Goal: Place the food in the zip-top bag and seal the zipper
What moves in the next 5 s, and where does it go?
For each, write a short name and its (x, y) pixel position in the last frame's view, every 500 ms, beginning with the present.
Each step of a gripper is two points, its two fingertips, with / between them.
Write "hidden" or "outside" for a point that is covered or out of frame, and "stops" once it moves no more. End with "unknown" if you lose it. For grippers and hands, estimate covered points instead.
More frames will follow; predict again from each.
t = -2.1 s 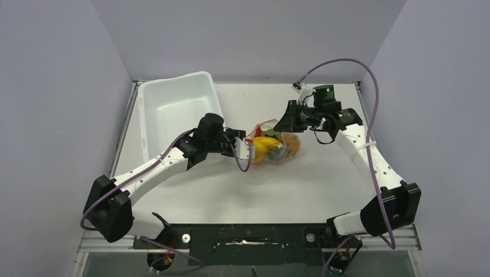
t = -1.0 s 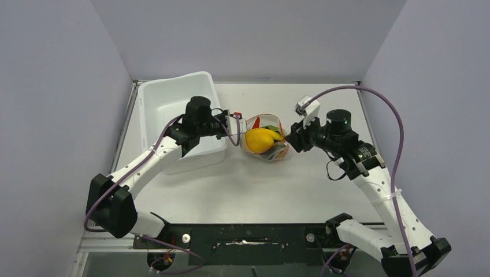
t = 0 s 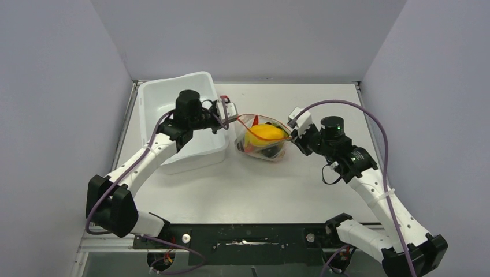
clear zip-top bag of toy food: (263, 138) (263, 139) (263, 140) (263, 141) (263, 142) (263, 142) (263, 142) (265, 143) (264, 146) (262, 149) (262, 150)
robot's left gripper: (236, 118)/(236, 118) (239, 114)/(239, 114) (240, 121)/(240, 121) (238, 120)/(238, 120) (239, 120)/(239, 120) (237, 119)/(237, 119) (236, 119)/(236, 120) (245, 115)/(249, 130) (271, 128)/(270, 143) (282, 136)/(282, 146) (286, 140)/(285, 145)
robot's right gripper: (293, 137)/(294, 136) (301, 136)/(302, 135) (302, 138)/(303, 137) (298, 138)/(305, 133) (292, 139)/(296, 135) (293, 141)/(297, 137) (295, 139)/(295, 139) (294, 139)/(294, 139) (290, 143)/(290, 143) (286, 146)/(286, 146) (285, 146)/(285, 146)

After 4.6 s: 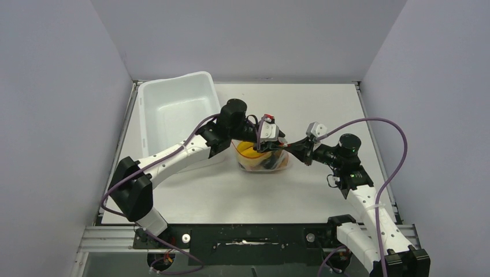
clear zip-top bag of toy food: (262, 150) (262, 150) (262, 150) (262, 150) (262, 152) (258, 152) (258, 152) (259, 153) (259, 154) (267, 153) (277, 151)
robot's left gripper: (285, 137)/(284, 147) (286, 140)/(285, 145) (286, 143)/(286, 144) (284, 142)/(284, 142) (273, 137)/(273, 138) (268, 135)/(268, 136) (269, 136)/(269, 136) (269, 138)/(269, 138) (269, 138)/(269, 138) (266, 136)/(266, 136) (257, 136)/(257, 136)
robot's right gripper: (285, 146)/(285, 146) (285, 146)/(285, 146) (285, 146)/(285, 146) (288, 145)/(288, 145) (291, 142)/(291, 142) (282, 146)/(285, 141) (281, 141)/(286, 133) (278, 140)/(281, 133) (278, 139)/(278, 139) (290, 134)/(290, 134) (305, 129)/(305, 129)

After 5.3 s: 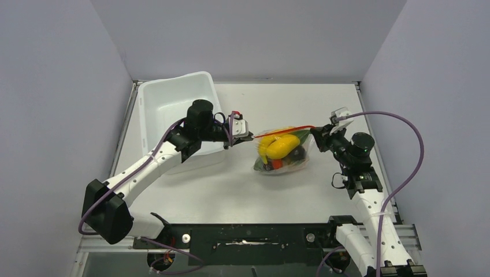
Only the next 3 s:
clear zip-top bag of toy food: (283, 150) (292, 154) (302, 155) (309, 152) stops
robot's left gripper: (253, 137)/(253, 137) (253, 138)/(253, 138) (258, 140)/(259, 144) (241, 120)/(251, 134) (216, 115)/(233, 121) (195, 110)/(214, 110) (170, 96)/(188, 93)
robot's right gripper: (314, 128)/(314, 128) (321, 133)/(321, 133) (332, 136)/(332, 136) (333, 127)/(335, 127) (325, 115)/(347, 121) (322, 119)/(342, 127) (315, 121)/(334, 127)

